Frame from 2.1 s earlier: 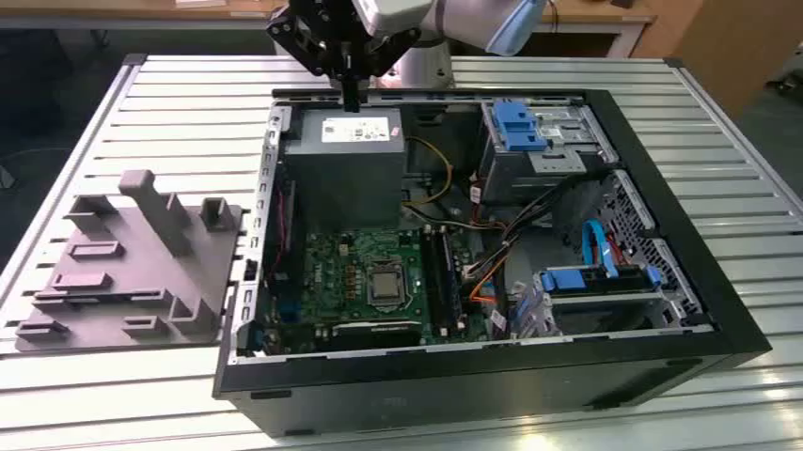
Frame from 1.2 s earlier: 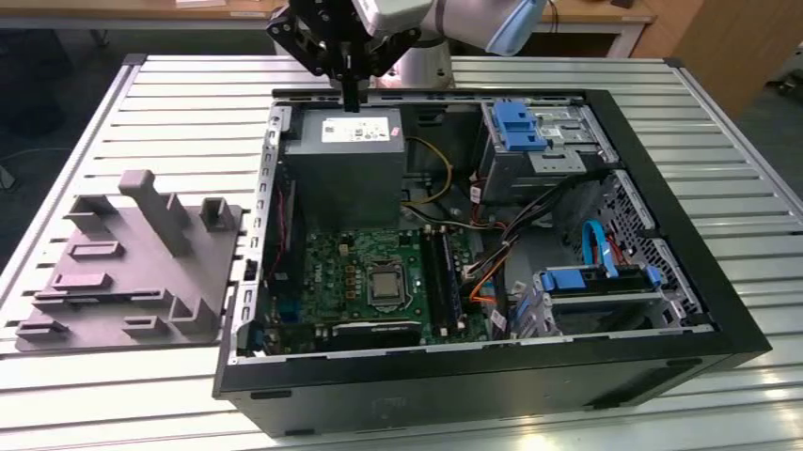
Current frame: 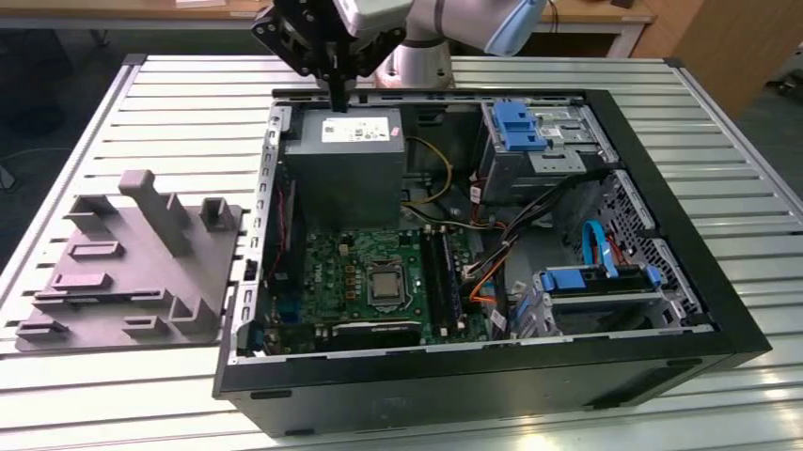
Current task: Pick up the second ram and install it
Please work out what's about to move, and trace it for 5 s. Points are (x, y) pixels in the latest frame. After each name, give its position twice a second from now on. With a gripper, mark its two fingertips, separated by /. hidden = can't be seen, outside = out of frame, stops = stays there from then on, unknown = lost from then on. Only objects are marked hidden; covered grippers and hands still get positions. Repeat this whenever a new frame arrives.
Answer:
gripper: (343, 114)/(343, 114) (331, 114)/(331, 114) (320, 115)/(320, 115) (308, 115)/(308, 115) (294, 116)/(293, 116) (277, 117)/(277, 117) (261, 117)/(261, 117) (244, 118)/(244, 118) (228, 118)/(227, 118) (211, 119)/(210, 119) (194, 120)/(194, 120)

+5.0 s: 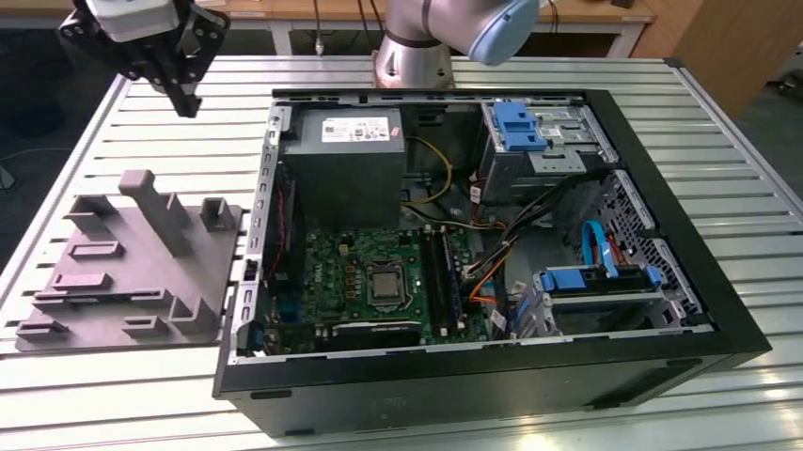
gripper: (194, 120)/(194, 120) (179, 121)/(179, 121) (165, 122)/(165, 122) (155, 125)/(155, 125) (152, 128)/(152, 128) (147, 133)/(147, 133) (142, 138)/(142, 138) (136, 143)/(136, 143) (130, 148)/(130, 148) (125, 153)/(125, 153) (120, 158)/(120, 158)

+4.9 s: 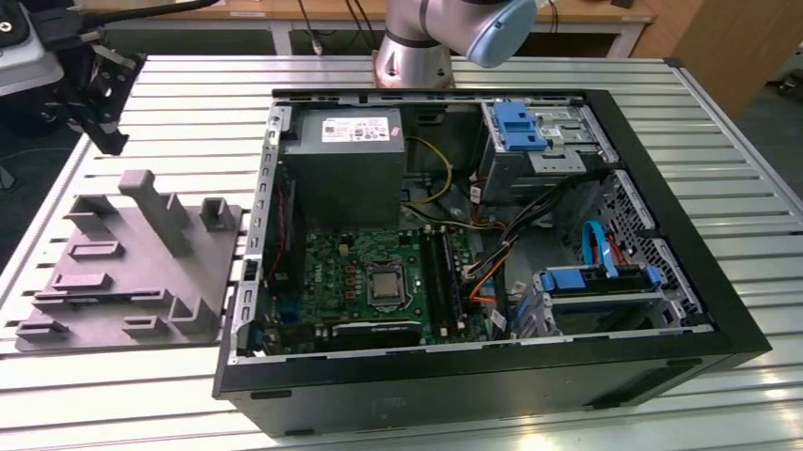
gripper: (121, 157)/(121, 157) (117, 162)/(116, 162) (113, 167)/(113, 167) (110, 174)/(109, 174) (106, 180)/(105, 180) (102, 186)/(101, 186) (98, 194)/(97, 194) (95, 201)/(94, 201) (92, 207)/(92, 207) (90, 214)/(90, 214) (87, 219)/(87, 219)

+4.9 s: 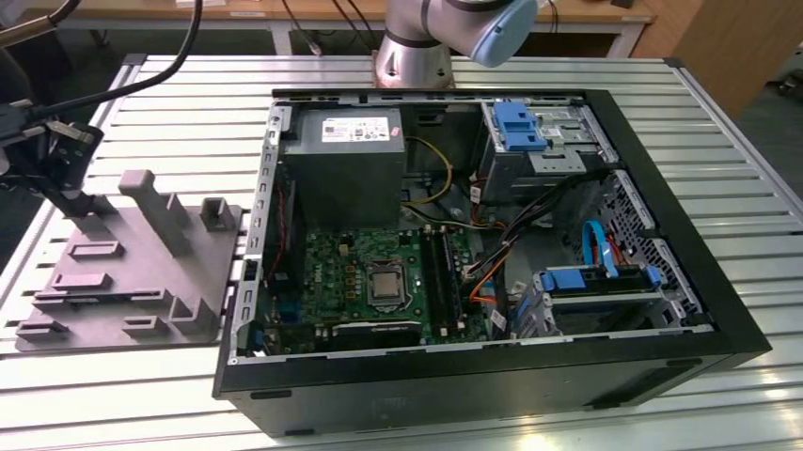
gripper: (87, 218)/(87, 218) (84, 224)/(84, 224) (82, 230)/(81, 230) (80, 235)/(79, 235) (78, 241)/(78, 241) (78, 246)/(78, 246) (79, 251)/(78, 251) stops

